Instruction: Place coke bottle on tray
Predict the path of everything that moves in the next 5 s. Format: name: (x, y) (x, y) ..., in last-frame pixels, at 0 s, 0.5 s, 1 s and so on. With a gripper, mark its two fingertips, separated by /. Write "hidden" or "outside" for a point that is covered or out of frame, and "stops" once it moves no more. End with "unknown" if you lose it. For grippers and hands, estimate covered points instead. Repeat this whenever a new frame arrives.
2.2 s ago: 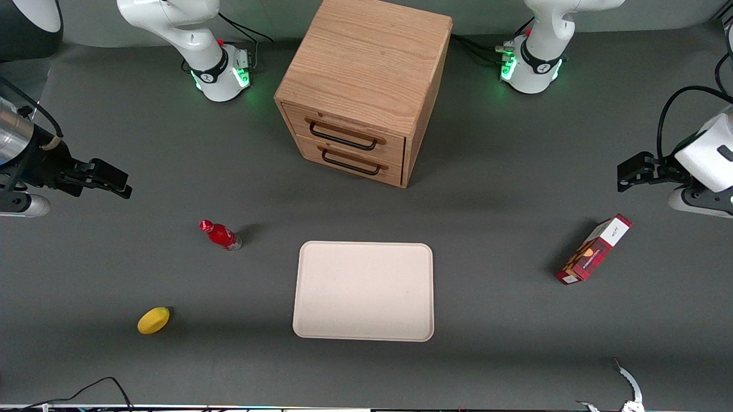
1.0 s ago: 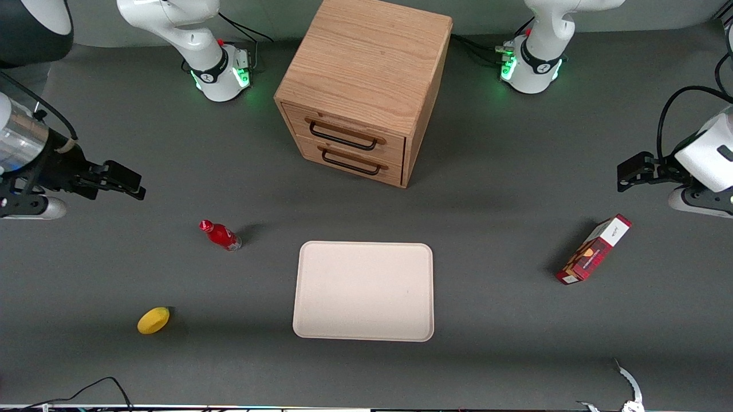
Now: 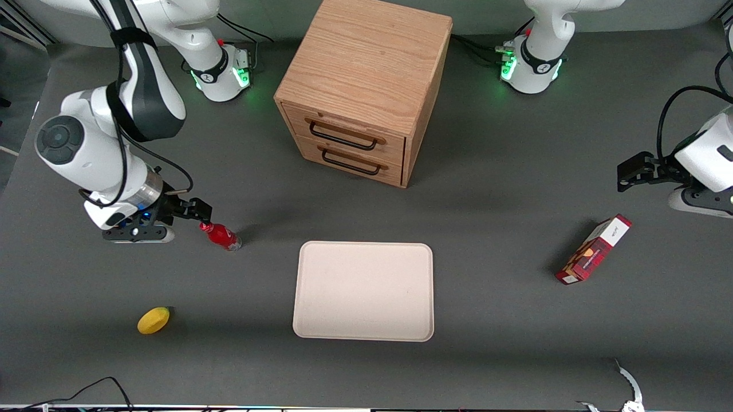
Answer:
red coke bottle: (221, 235) (221, 235) (221, 235) (221, 235) (221, 236) (218, 237) (183, 224) (160, 204) (202, 210) (260, 231) (289, 266)
gripper: (173, 222)/(208, 221) (182, 224)/(216, 223) (189, 227)/(222, 225) (194, 228)/(221, 226) (204, 228)/(214, 227) (201, 229)/(212, 229) (160, 216)/(174, 215) (124, 191)/(139, 191) (182, 197)/(198, 196) (242, 218)/(257, 217) (269, 257)/(283, 256)

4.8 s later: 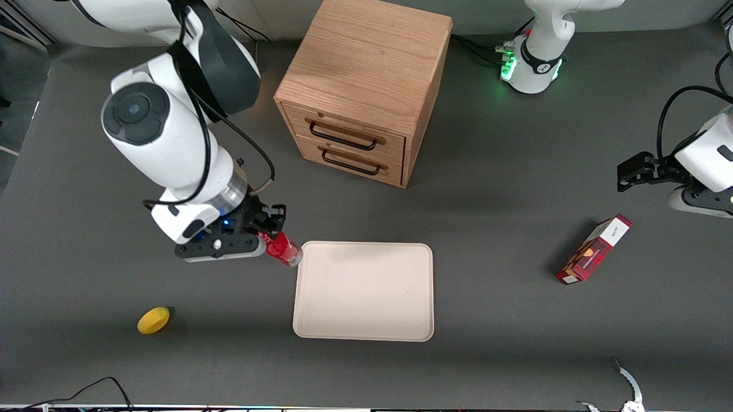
red coke bottle: (282, 248) (297, 283) (303, 301) (305, 306) stops
gripper: (260, 238)/(275, 237) (275, 272)/(289, 271) (282, 291)/(296, 290) (288, 298)/(301, 296) (288, 301)/(300, 299) (285, 302)/(303, 300) (274, 303)/(310, 299) (216, 281)/(256, 279) (127, 243)/(169, 243) (80, 224)/(124, 222) (81, 207)/(125, 205)

